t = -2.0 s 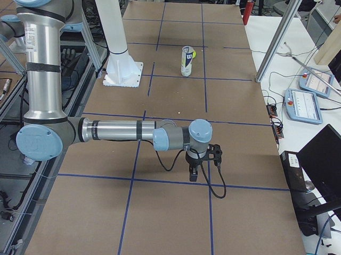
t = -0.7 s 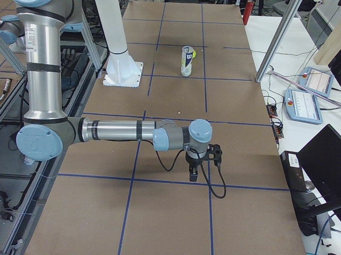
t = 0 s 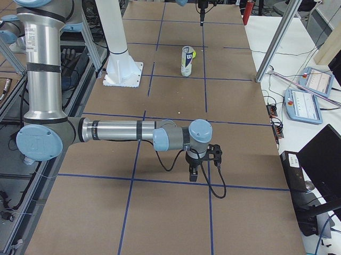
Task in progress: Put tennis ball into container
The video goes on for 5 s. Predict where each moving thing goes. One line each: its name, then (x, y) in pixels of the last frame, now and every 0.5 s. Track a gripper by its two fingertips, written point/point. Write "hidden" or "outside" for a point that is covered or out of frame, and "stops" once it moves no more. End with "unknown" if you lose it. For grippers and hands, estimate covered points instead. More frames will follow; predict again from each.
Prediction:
yellow tennis ball: (192, 54) (192, 54) (192, 54) (192, 54) (192, 54) (192, 50) (194, 43) (195, 32) (194, 27) (190, 39) (188, 43)
left gripper: (202, 26)/(202, 22) (196, 41)/(196, 37) (194, 47)/(194, 43) (192, 51)/(193, 47) (192, 54)/(192, 51) (192, 52)/(192, 48) (194, 44)/(194, 40) (195, 34)/(195, 30) (195, 28)/(195, 25) (190, 40)/(191, 36) (188, 44)/(189, 40)

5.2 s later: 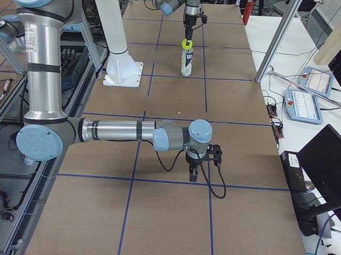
yellow tennis ball: (187, 44) (187, 48) (188, 53) stops
left gripper: (188, 45)/(188, 41) (189, 39)/(189, 35) (190, 33)/(190, 29) outside outside outside outside outside outside outside outside

